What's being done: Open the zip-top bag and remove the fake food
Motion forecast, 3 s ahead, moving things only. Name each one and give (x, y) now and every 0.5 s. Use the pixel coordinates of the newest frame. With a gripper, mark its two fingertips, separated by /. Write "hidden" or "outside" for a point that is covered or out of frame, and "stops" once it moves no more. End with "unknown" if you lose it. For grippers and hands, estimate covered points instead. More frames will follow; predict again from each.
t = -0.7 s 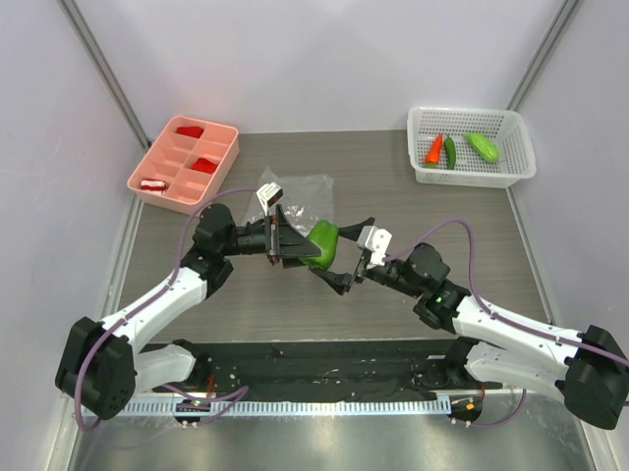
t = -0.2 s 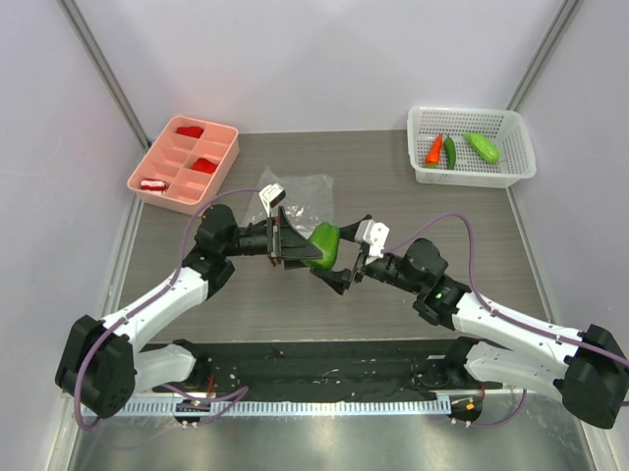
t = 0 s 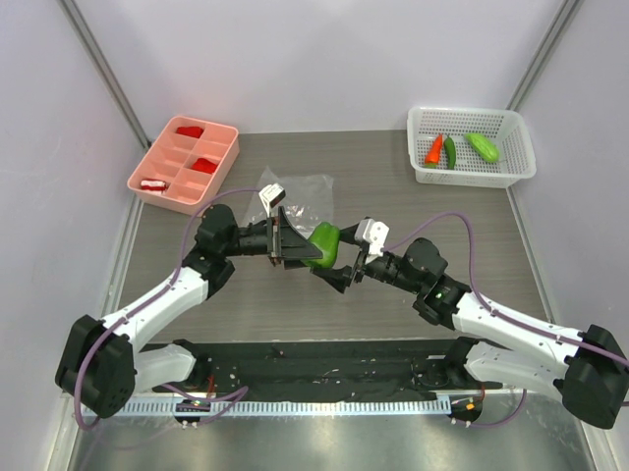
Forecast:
green bell pepper: (321, 245) (335, 234) (347, 224) hidden hidden (486, 165) (486, 165)
robot's left gripper: (322, 262)/(323, 254) (320, 265)/(324, 257) (290, 239)/(302, 235) (278, 256)/(296, 250) (274, 272)/(293, 266) (275, 275)/(296, 270) (305, 298)/(330, 303)
robot's right gripper: (312, 265)/(326, 234) (315, 263)/(330, 232) (342, 229)/(369, 210) (438, 142)/(467, 149) (455, 154)/(484, 165) (447, 155)/(478, 166) (365, 217)/(398, 223)

